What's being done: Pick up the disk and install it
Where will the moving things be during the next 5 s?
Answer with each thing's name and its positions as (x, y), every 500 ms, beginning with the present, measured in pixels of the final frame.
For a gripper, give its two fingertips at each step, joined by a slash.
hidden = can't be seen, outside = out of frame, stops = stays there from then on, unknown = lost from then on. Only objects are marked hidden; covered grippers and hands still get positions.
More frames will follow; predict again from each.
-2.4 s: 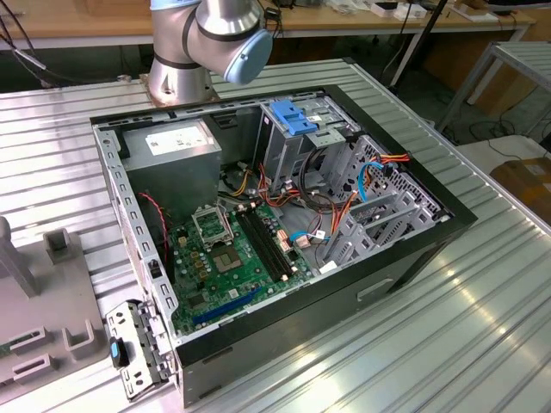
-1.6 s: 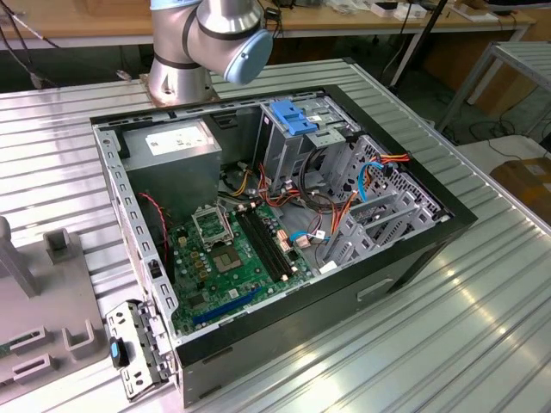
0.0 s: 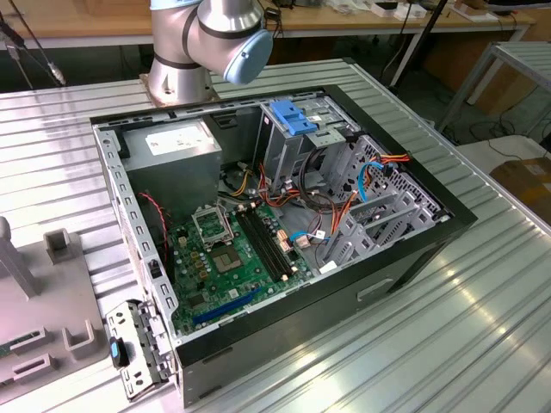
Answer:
hard disk in blue caddy: hidden hidden hidden hidden hidden hidden hidden hidden (4, 115) (8, 103) (13, 87)

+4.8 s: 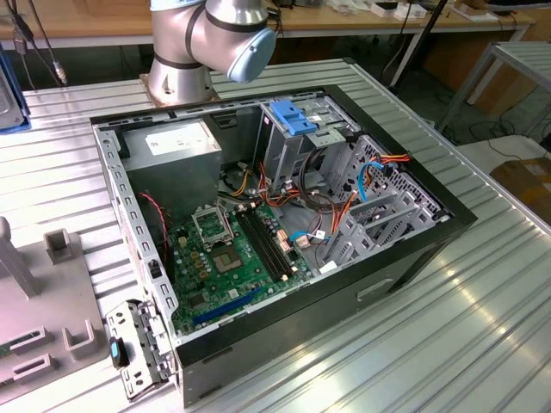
hard disk in blue caddy: (10, 96) (18, 74) (37, 65) (59, 60) (98, 58) (136, 55) (166, 53) (183, 53) (199, 52) (213, 52) (214, 52)
gripper: outside outside outside (21, 4)/(25, 19) (78, 5)/(84, 19) (112, 6)/(120, 20) (142, 7)/(150, 20) (181, 8)/(191, 21) (187, 8)/(197, 21) stops

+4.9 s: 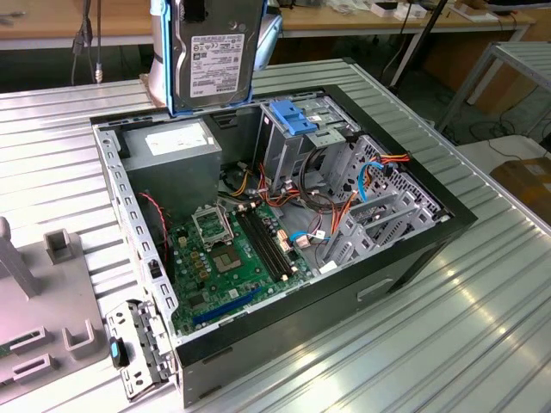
hard disk in blue caddy: (213, 52) (218, 55) (225, 61) (233, 69) (240, 78) (247, 86) (259, 93) (280, 98) (312, 99) (333, 103) (343, 107)
gripper: (187, 8)/(197, 21) (190, 11)/(200, 24) (198, 22)/(209, 35) (207, 32)/(218, 47) (214, 42)/(226, 57) (221, 52)/(234, 67) (230, 60)/(243, 76) (261, 63)/(275, 78) (300, 65)/(315, 79) (319, 68)/(333, 82) (330, 77)/(345, 91)

